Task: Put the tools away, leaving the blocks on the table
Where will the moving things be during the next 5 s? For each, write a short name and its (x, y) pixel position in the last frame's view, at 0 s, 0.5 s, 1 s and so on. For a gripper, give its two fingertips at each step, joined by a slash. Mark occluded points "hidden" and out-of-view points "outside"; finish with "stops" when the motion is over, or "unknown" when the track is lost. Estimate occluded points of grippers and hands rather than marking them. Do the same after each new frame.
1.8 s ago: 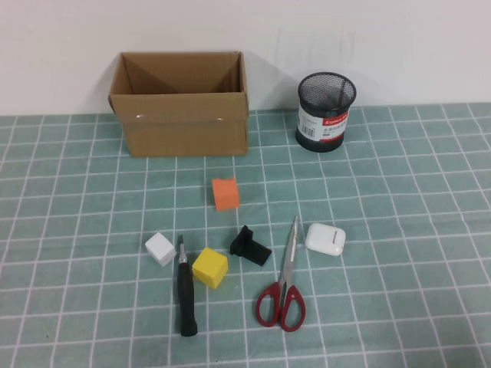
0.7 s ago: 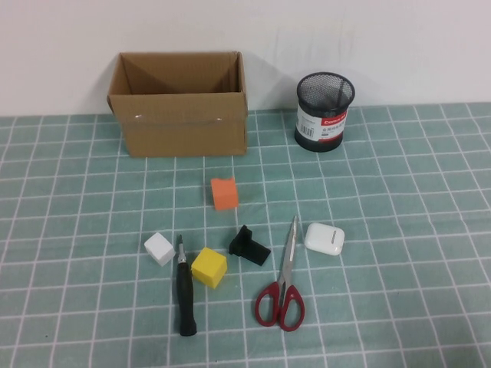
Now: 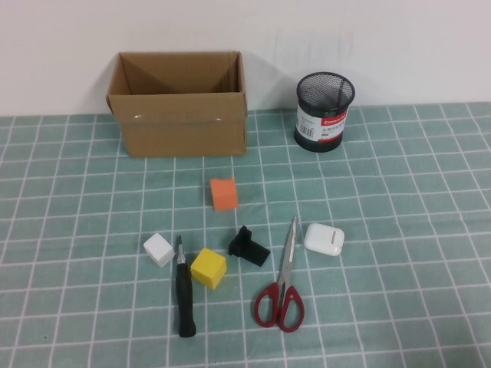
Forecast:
black-handled screwdriver: (186, 290) (186, 290) (186, 290) (186, 290) (186, 290) (185, 291) (179, 292) (248, 207) (328, 106) (347, 64) (329, 63)
robot's left gripper: outside (28, 328)/(28, 328) (152, 299)/(152, 299) (181, 302)/(194, 305) (174, 300)/(205, 304) (176, 283)/(205, 289) (180, 285)/(193, 288) (228, 216)/(242, 222) (326, 99)/(340, 107) (346, 47)/(359, 51) (325, 54)/(338, 58)

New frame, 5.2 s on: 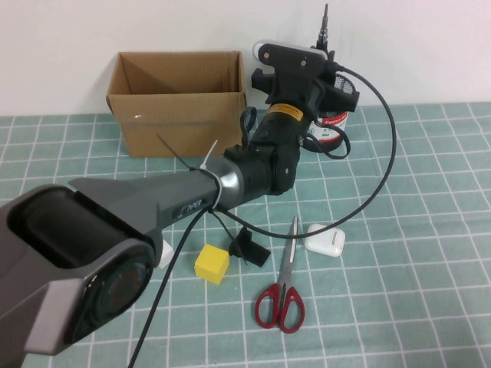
black-handled screwdriver: (320, 64) (325, 76) (325, 82) hidden (322, 99) stops
robot's left gripper: (320, 55)/(333, 58) (326, 62)/(339, 65) (323, 61)/(347, 66) (360, 17)/(374, 21) (287, 102)/(287, 102) (329, 227)/(329, 228) (348, 283)/(348, 283) (268, 300)/(268, 300) (223, 263)/(223, 264) (174, 281)/(174, 281) (158, 285)/(158, 285)

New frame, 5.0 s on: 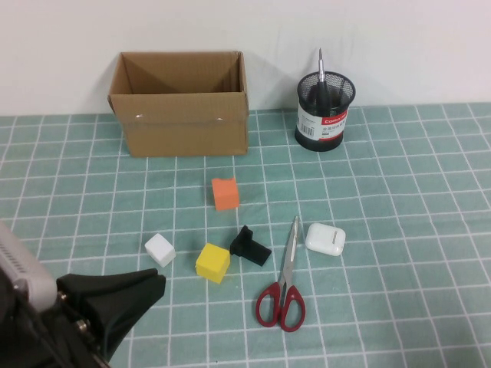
robot's left gripper: (158, 285)/(158, 285) (149, 279)/(149, 279) outside outside outside stops
robot's right gripper: outside outside outside outside outside outside outside outside outside (488, 251)/(488, 252) (330, 259)/(341, 258)

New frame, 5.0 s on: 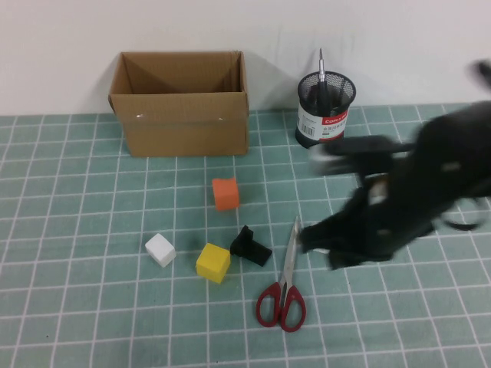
red-handled scissors: (284, 284) (284, 284) (284, 283) (287, 282) (290, 268) (295, 199) (243, 75) (198, 50) (190, 73) hidden hidden
robot's right gripper: (330, 259)/(341, 258) (278, 263)/(301, 262) (272, 269)/(295, 269) (283, 266)/(284, 266) (284, 269)/(285, 269) (291, 235)/(294, 234) (212, 40)/(214, 37) (186, 37)/(186, 37) (183, 59)/(188, 49) (176, 44)/(189, 26) (305, 100)/(305, 100)

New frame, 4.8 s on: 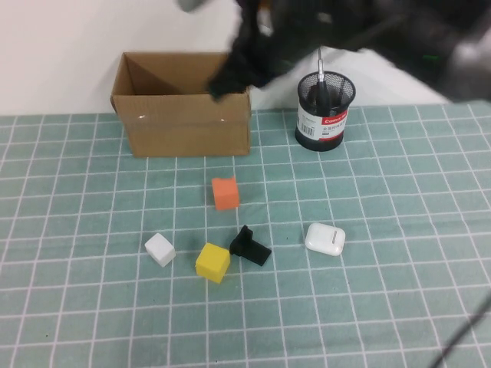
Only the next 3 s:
robot's right gripper: (249, 68)/(250, 67) (372, 130)/(372, 130) (424, 143)/(424, 143) outside outside outside unknown

